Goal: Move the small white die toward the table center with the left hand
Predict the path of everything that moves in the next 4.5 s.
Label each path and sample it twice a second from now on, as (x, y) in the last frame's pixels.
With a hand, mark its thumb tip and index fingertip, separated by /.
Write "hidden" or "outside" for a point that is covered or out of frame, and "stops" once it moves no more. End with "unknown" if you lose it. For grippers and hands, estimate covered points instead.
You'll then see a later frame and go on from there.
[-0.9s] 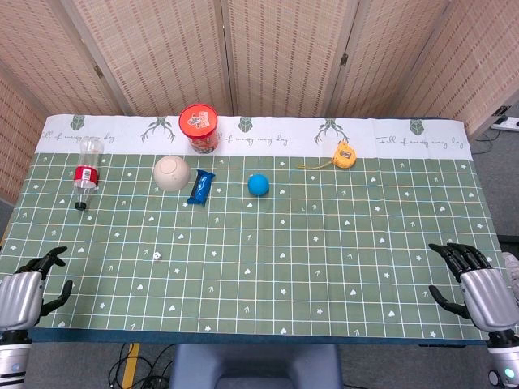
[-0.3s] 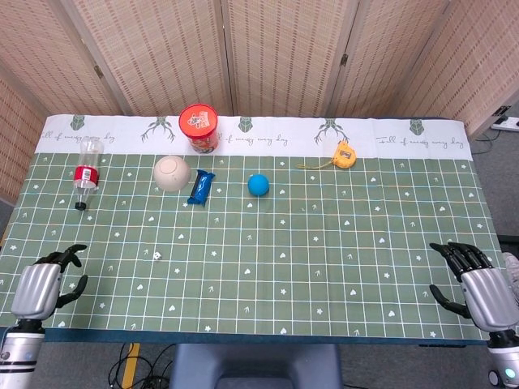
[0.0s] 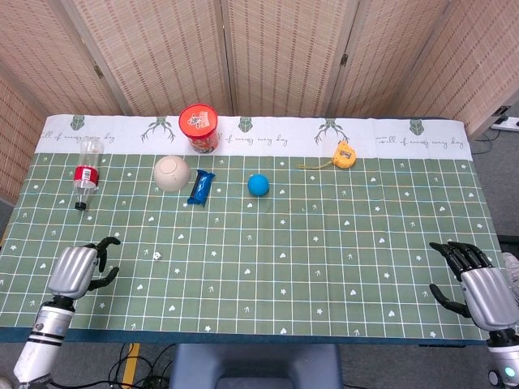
small white die: (157, 256) (157, 256) (157, 256) (157, 256) (157, 254) (158, 252) (162, 249) (179, 247) (226, 264) (256, 276)
left robot hand: (117, 268)/(119, 242) (149, 263)/(152, 244) (155, 263)/(157, 247) (156, 259)/(160, 246) (156, 258)/(159, 247) (155, 256)/(158, 246) (159, 254)/(162, 243) (167, 247)/(167, 227) (163, 240)/(151, 186) (128, 250)/(117, 197)

